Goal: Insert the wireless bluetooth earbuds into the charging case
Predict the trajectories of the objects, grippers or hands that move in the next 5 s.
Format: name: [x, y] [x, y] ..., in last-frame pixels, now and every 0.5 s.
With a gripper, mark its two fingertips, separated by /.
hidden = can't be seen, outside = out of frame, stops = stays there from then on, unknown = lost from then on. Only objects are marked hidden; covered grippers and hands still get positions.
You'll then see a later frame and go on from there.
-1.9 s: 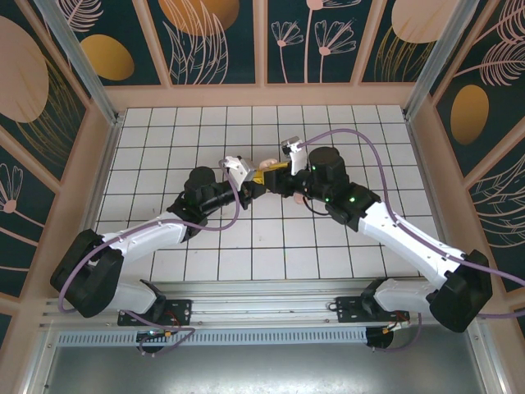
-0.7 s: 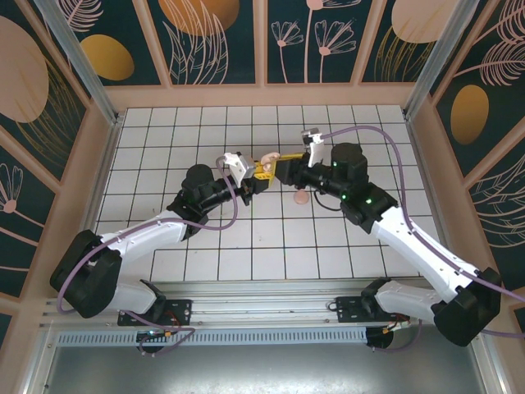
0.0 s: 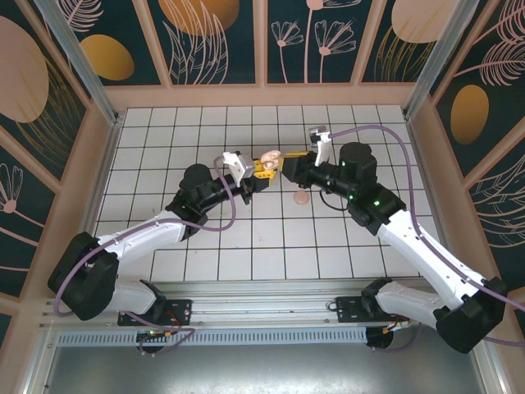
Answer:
robot's right gripper: [280, 159]/[286, 157] [282, 171]/[287, 162] [279, 175]/[282, 167] [273, 174]/[274, 169] [270, 173]/[271, 171] [271, 175]/[271, 173] [271, 180]/[272, 174] [278, 183]/[284, 156] [275, 182]/[278, 155] [276, 185]/[278, 165] [288, 184]/[298, 167]

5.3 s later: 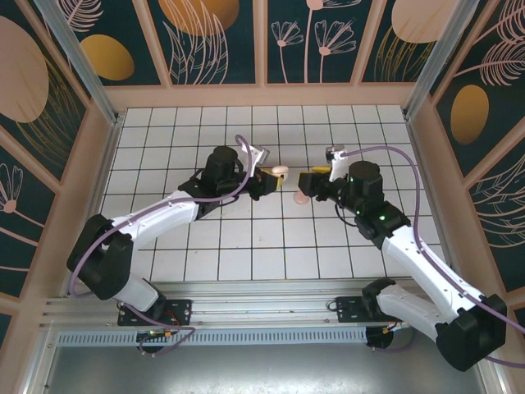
pink earbud charging case: [280, 172] [277, 179] [274, 186] [272, 191] [274, 194] [285, 192] stops
robot's left gripper: [277, 178]/[280, 179] [280, 197]/[283, 196] [270, 192]/[273, 191] [269, 195]/[272, 194] [265, 200]/[272, 197] [248, 199]/[264, 192] [187, 159]/[209, 148] [139, 174]/[167, 163] [134, 190]/[161, 180] [135, 190]/[163, 182] [134, 185]/[162, 177]
robot's right gripper: [299, 173]/[312, 170] [313, 184]/[324, 189] [316, 184]/[327, 189] [316, 184]/[327, 189] [316, 184]/[327, 189] [316, 185]/[328, 190] [333, 174]/[361, 181] [362, 188]/[390, 195] [361, 184]/[388, 189] [349, 181]/[375, 182] [351, 179]/[378, 181]

